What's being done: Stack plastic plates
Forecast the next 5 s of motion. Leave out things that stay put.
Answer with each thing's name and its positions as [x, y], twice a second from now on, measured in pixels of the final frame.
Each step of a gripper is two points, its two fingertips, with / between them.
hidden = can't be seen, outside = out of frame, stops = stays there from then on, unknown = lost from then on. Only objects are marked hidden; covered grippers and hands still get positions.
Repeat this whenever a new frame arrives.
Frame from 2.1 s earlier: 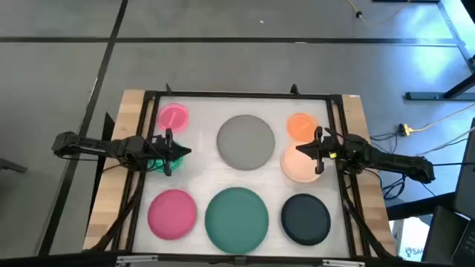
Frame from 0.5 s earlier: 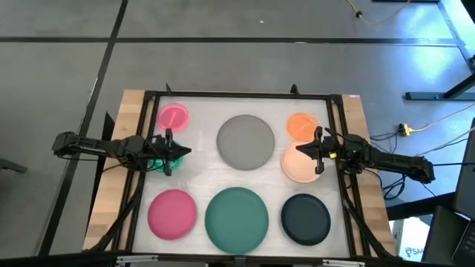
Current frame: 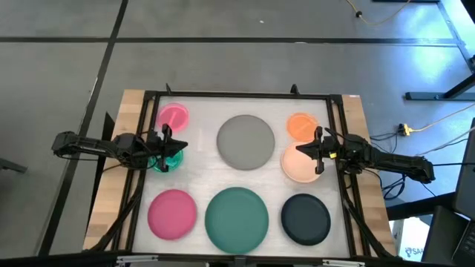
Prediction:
robot's left gripper: [188, 145]/[188, 145] [197, 150]/[197, 150] [223, 171]/[223, 171] [238, 182]/[238, 182] [234, 180]/[235, 189] [231, 185]/[233, 193] [230, 186]/[233, 194] [230, 185]/[233, 192] [231, 182]/[234, 190] [228, 176]/[230, 184] [228, 177]/[230, 184]
robot's right gripper: [296, 148]/[296, 148] [297, 141]/[297, 141] [299, 141]/[299, 141] [305, 137]/[305, 137] stops

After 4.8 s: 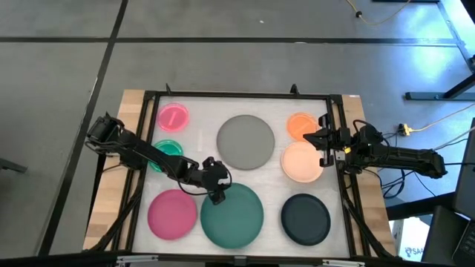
large dark green plate: [232, 216] [232, 216] [232, 216] [236, 216] [240, 211] [243, 199] [246, 185] [248, 165] [247, 145] stops
robot's left gripper: [227, 178]/[230, 186] [227, 180]/[229, 187] [227, 183]/[229, 188] [231, 186]/[231, 187] [235, 181]/[236, 182] [237, 169]/[238, 170] [239, 156]/[240, 156] [239, 140]/[239, 141] [230, 117]/[231, 117] stops

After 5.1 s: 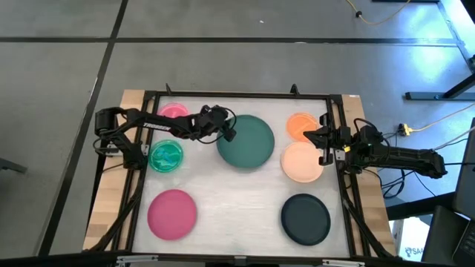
magenta plate: [172, 214] [172, 214] [172, 214] [172, 214] [172, 214] [172, 214] [172, 214] [172, 214] [172, 214] [176, 214] [193, 212]
robot's left gripper: [228, 118]/[231, 121] [228, 139]/[231, 145] [221, 172]/[222, 178] [214, 189]/[215, 195] [191, 186]/[193, 192] [189, 194]/[190, 201] [190, 193]/[190, 200] [190, 192]/[190, 198] [188, 191]/[188, 197] [187, 192]/[187, 196] [192, 190]/[192, 191]

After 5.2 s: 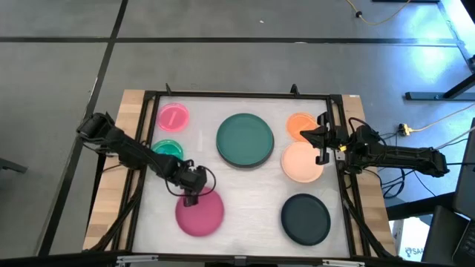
magenta plate: [200, 211] [224, 186] [246, 146] [245, 144] stops
robot's left gripper: [198, 187]/[198, 188] [217, 164]/[217, 164] [230, 129]/[231, 129] [229, 123]/[230, 123] [229, 127]/[231, 130] [230, 139]/[232, 145] [229, 179]/[229, 186] stops
robot's right gripper: [301, 132]/[301, 132] [301, 132]/[301, 132] [301, 132]/[301, 132] [301, 131]/[301, 131] [298, 132]/[298, 132] [286, 135]/[286, 135] [279, 148]/[279, 148] [289, 175]/[289, 175] [296, 197]/[295, 192] [295, 200]/[293, 193] [291, 197]/[291, 197]

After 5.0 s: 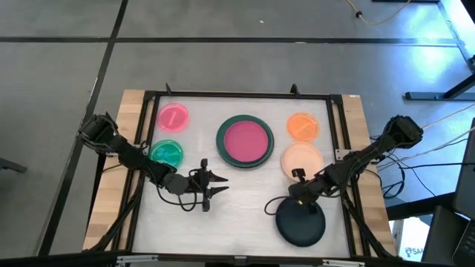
dark navy plate: [301, 221] [278, 205] [267, 182] [256, 160] [247, 142] stops
robot's right gripper: [291, 197]/[291, 197] [274, 181]/[274, 180] [258, 145]/[258, 145] [253, 119]/[253, 118] [253, 123]/[254, 123] [253, 126]/[255, 121] [270, 141]/[271, 133] [291, 171]/[292, 163] [294, 180]/[294, 173] [294, 182]/[294, 175] [293, 177]/[293, 177]

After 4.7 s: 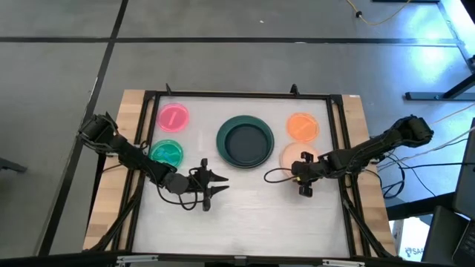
peach plate: [301, 162] [295, 156] [286, 148] [280, 139] [261, 136] [254, 133] [250, 133] [247, 137] [244, 141] stops
robot's right gripper: [293, 181]/[294, 175] [292, 175]/[292, 175] [287, 167]/[287, 167] [280, 160]/[280, 160] [264, 158]/[264, 158] [256, 153]/[256, 153] [253, 152]/[253, 152] [248, 159]/[248, 159] [246, 160]/[246, 160] [248, 163]/[247, 155] [272, 160]/[271, 151]

